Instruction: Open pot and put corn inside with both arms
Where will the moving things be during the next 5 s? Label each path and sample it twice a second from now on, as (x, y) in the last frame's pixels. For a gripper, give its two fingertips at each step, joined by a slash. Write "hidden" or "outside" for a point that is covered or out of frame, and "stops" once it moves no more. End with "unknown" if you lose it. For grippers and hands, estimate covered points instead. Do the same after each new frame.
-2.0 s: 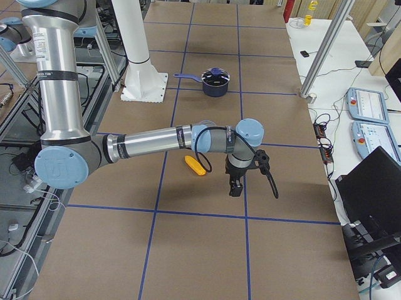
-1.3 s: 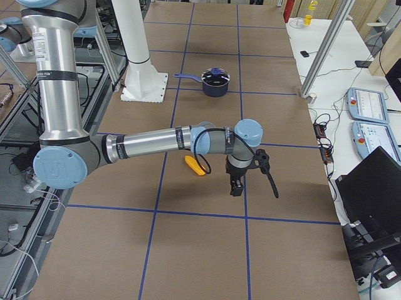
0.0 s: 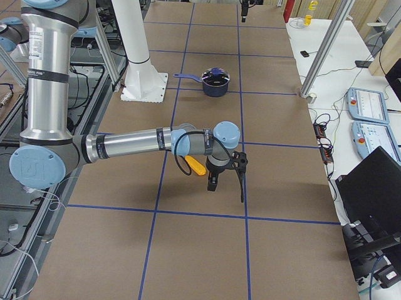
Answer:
yellow corn cob: (195, 165) (195, 165) (195, 165) (195, 165) (195, 165) (195, 165) (195, 165) (195, 165) (196, 164) (198, 161) (199, 157)
robot's left gripper: (242, 16)/(243, 22) (236, 33)/(236, 39) (228, 43)/(229, 50) (223, 50)/(222, 58) (219, 53)/(218, 61) (218, 53)/(217, 61) (218, 53)/(217, 61) (218, 52)/(217, 60) (218, 52)/(217, 60) (218, 53)/(216, 61) (216, 56)/(216, 64)
robot's right gripper: (212, 168)/(210, 187) (210, 163)/(204, 181) (207, 159)/(200, 174) (202, 156)/(194, 170) (202, 158)/(194, 172) (203, 158)/(196, 172) (201, 159)/(195, 172) (200, 160)/(194, 172) (199, 163)/(196, 170) (199, 162)/(196, 169) (202, 156)/(199, 162)

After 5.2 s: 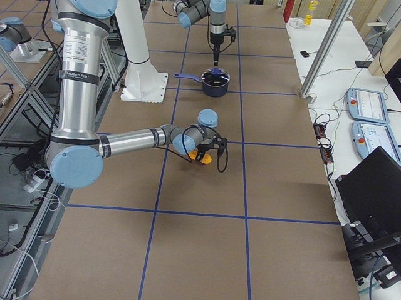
yellow corn cob: (200, 156) (203, 152) (205, 147) (208, 142) (211, 137) (211, 136) (212, 134) (213, 129) (214, 114) (216, 95) (216, 83)
glass lid with blue knob: (216, 76) (216, 76) (216, 76) (216, 76) (216, 76) (215, 76) (215, 75) (214, 72) (221, 62) (229, 49) (234, 40)
robot's left gripper: (218, 59)/(217, 66) (219, 61)/(218, 69) (217, 63)/(216, 71) (218, 68)/(216, 75) (217, 69)/(216, 76) (215, 70)/(214, 77) (215, 72)/(213, 77) (214, 69)/(213, 74) (220, 58)/(218, 62) (230, 42)/(228, 47) (235, 32)/(232, 36)
robot's right gripper: (203, 153)/(200, 160) (205, 149)/(202, 156) (207, 145)/(205, 152) (212, 138)/(210, 145) (214, 135)/(212, 141) (214, 135)/(212, 141) (213, 135)/(211, 141) (215, 130)/(213, 137) (219, 109)/(218, 116) (221, 90)/(220, 97) (218, 76)/(218, 81)

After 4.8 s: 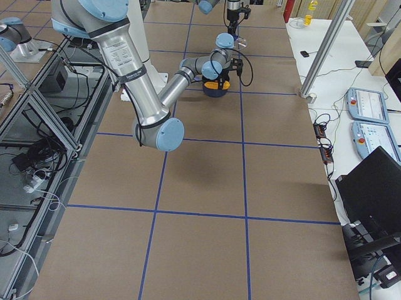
yellow corn cob: (217, 85) (215, 81) (213, 77) (211, 75) (213, 80) (214, 85) stops
glass lid with blue knob: (234, 42) (233, 38) (233, 35) (233, 32) (232, 34) (231, 36) (229, 41) (227, 46) stops
robot's left gripper: (233, 37)/(231, 41) (236, 27)/(233, 31) (234, 26)/(231, 30) (234, 27)/(231, 30) (231, 27)/(228, 30) (232, 30)/(229, 33) (230, 34)/(228, 37) (228, 38)/(225, 41) stops
robot's right gripper: (220, 82)/(220, 88) (217, 72)/(218, 78) (216, 72)/(216, 77) (213, 72)/(214, 77) (213, 66)/(215, 76) stops

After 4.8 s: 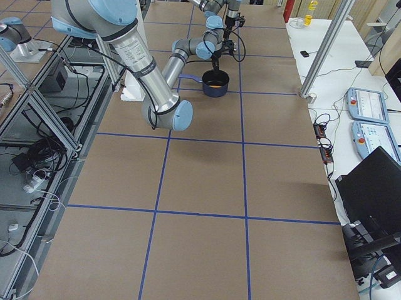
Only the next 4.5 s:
robot's left gripper: (226, 39)/(224, 42) (227, 38)/(224, 42) (233, 32)/(230, 36) (240, 20)/(237, 24) (242, 7)/(238, 12) (241, 0)/(237, 5) (239, 1)/(236, 5) (239, 1)/(236, 5) (236, 1)/(233, 6) (234, 1)/(231, 6)
robot's right gripper: (214, 64)/(216, 75) (216, 64)/(218, 76) (221, 72)/(223, 84) (230, 82)/(233, 94) (245, 106)/(249, 118) (252, 133)/(255, 148) (240, 165)/(242, 183) (230, 190)/(231, 211) (225, 194)/(225, 215) (225, 193)/(225, 214)

